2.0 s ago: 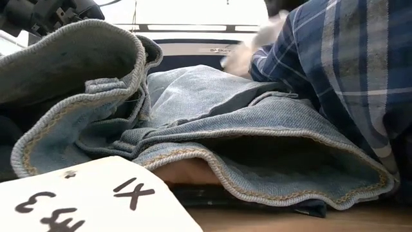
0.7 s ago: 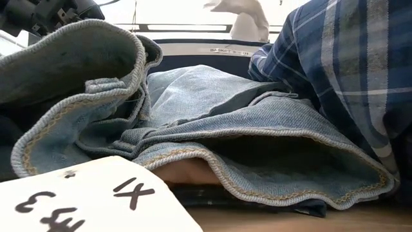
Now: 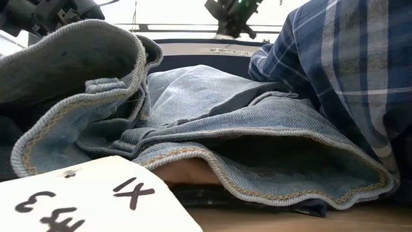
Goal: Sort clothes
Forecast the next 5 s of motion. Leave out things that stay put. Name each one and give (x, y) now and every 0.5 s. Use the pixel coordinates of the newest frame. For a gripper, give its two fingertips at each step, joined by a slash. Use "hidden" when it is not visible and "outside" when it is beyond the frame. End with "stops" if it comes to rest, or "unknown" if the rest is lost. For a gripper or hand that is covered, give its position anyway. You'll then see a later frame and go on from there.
right gripper: (216, 40)/(223, 43) (219, 46)/(238, 50) outside outside outside outside outside outside outside outside outside

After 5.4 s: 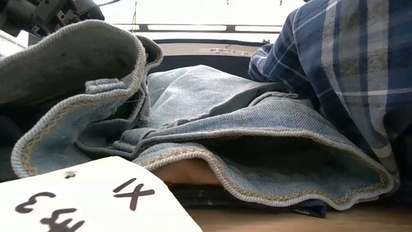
teal sock: hidden (272, 27) (253, 14) (235, 24) (221, 39) hidden hidden hidden hidden hidden hidden
right gripper: outside (285, 5)/(290, 7) outside outside (222, 18)/(226, 21) (228, 32)/(234, 35) (242, 31)/(251, 35) (272, 28)/(281, 33) outside outside outside

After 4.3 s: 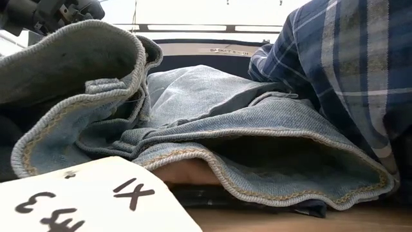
pale pink sock: hidden hidden hidden hidden hidden hidden hidden hidden (271, 22) (238, 19) (227, 31)

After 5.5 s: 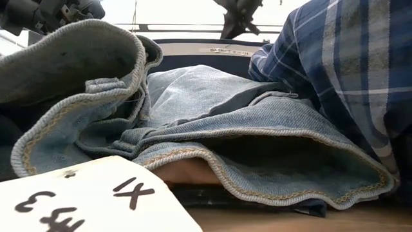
blue plaid shirt: (349, 81) (349, 81) (349, 81) (349, 81) (349, 81) (349, 81) (349, 81) (349, 81) (354, 82) (355, 90) (351, 100)
light blue jeans: (164, 122) (164, 122) (164, 122) (164, 122) (164, 122) (164, 122) (164, 122) (164, 122) (164, 122) (160, 122) (152, 122)
right gripper: (220, 40)/(225, 43) (232, 31)/(239, 37) (245, 22)/(253, 31) (253, 17)/(262, 27) outside outside outside outside outside outside outside

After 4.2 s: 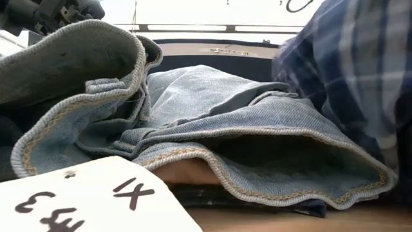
blue plaid shirt: (357, 84) (353, 94) (349, 104) (346, 111) (340, 105) (327, 94) (305, 80) (272, 62) (244, 45) (224, 29) (217, 24)
light blue jeans: (164, 122) (157, 122) (149, 122) (143, 122) (143, 122) (143, 120) (143, 120) (144, 121) (145, 121) (146, 120) (148, 121)
left gripper: (131, 44)/(100, 66) (131, 44)/(100, 66) (131, 43)/(100, 66) (129, 45)/(99, 67) (121, 56)/(93, 72) (110, 66)/(84, 79) (103, 72)/(79, 84) (105, 71)/(79, 84) (111, 63)/(83, 78) (116, 56)/(87, 72) (117, 56)/(88, 70)
right gripper: outside outside outside (312, 94)/(321, 100) (299, 74)/(306, 79) outside outside outside outside outside outside

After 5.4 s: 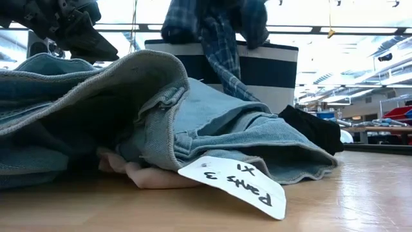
blue plaid shirt: (216, 27) (206, 36) (202, 39) (198, 42) (198, 43) (200, 45) (202, 46) (202, 46) (202, 46) (202, 46) (204, 53)
left gripper: (118, 57)/(88, 70) (131, 40)/(92, 62) (136, 40)/(97, 63) (137, 24)/(103, 53) (136, 20)/(100, 46) (134, 24)/(98, 47) (132, 30)/(96, 50) (123, 30)/(88, 50) (117, 64)/(82, 75) (113, 90)/(89, 97) (134, 72)/(118, 79)
right gripper: outside outside outside (216, 27)/(221, 30) (221, 43)/(230, 47) (234, 37)/(242, 43) (248, 25)/(255, 33) (277, 0)/(281, 9) (274, 59)/(288, 64) (259, 90)/(277, 86) (231, 77)/(243, 78)

